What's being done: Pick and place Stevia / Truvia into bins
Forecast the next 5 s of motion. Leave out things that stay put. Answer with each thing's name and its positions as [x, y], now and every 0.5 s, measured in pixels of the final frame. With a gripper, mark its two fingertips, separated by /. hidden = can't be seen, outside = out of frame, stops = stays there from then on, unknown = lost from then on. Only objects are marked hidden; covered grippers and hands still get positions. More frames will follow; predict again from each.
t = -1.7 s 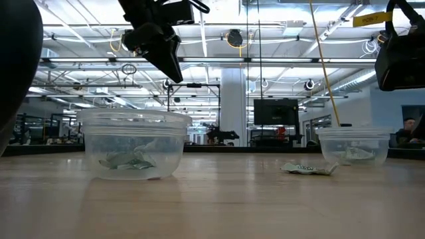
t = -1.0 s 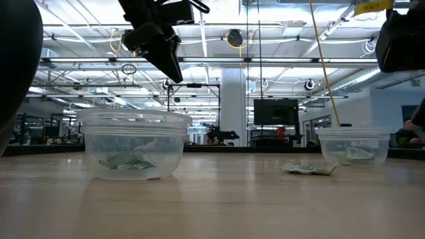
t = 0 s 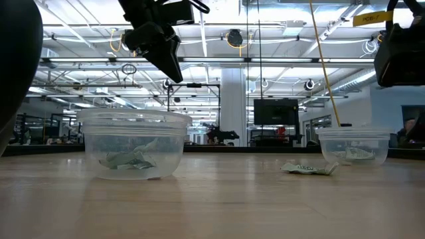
pale green sweetener packet: hidden hidden hidden hidden hidden hidden [387, 177] [378, 176] [353, 115] [346, 125] [346, 144]
robot's left gripper: [182, 81]/[180, 82] [182, 81]/[180, 81] [182, 81]/[180, 81] [182, 81]/[180, 81] [182, 81]/[181, 81] [187, 78]/[186, 78] [187, 77]/[186, 78] [187, 77]/[186, 78] [189, 76]/[188, 77] [192, 74]/[191, 75] [200, 67]/[198, 66]
robot's right gripper: outside outside outside outside outside outside [420, 208]/[401, 197] [398, 205]/[396, 203] [361, 110]/[360, 109] [360, 126]/[359, 125] [343, 121]/[339, 119]

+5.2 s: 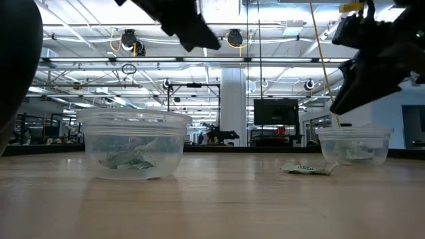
pale green sweetener packet: [309, 169] [309, 169] [308, 166] [306, 163] [305, 159] [205, 96] [154, 110] [165, 151] stops
robot's left gripper: [218, 48]/[216, 45] [271, 92]/[270, 89] [302, 115]/[302, 111] [304, 163]/[305, 167] [294, 165]/[294, 166] [191, 91]/[187, 89] [146, 108]/[139, 106] [152, 95]/[136, 91] [88, 53]/[81, 51] [80, 3]/outside [63, 15]/[51, 1]
robot's right gripper: [336, 110]/[333, 109] [309, 58]/[308, 59] [303, 31]/[301, 32] [295, 23]/[294, 23] [293, 25]/[292, 25] [293, 26]/[293, 26] [295, 35]/[294, 35] [293, 28]/[293, 28] [296, 14]/[297, 15] [339, 5]/[334, 11] [347, 8]/[341, 14]

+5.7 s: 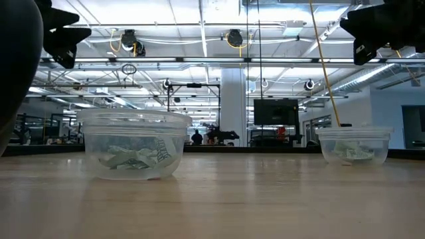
robot's left gripper: [90, 29]/[78, 16] [98, 39]/[88, 28] [104, 56]/[96, 47] [104, 58]/[96, 50] stops
robot's right gripper: [347, 18]/[341, 24] [350, 17]/[345, 22] [352, 20]/[346, 25] [347, 36]/[342, 40] [348, 54]/[343, 58] [347, 50]/[342, 55] stops

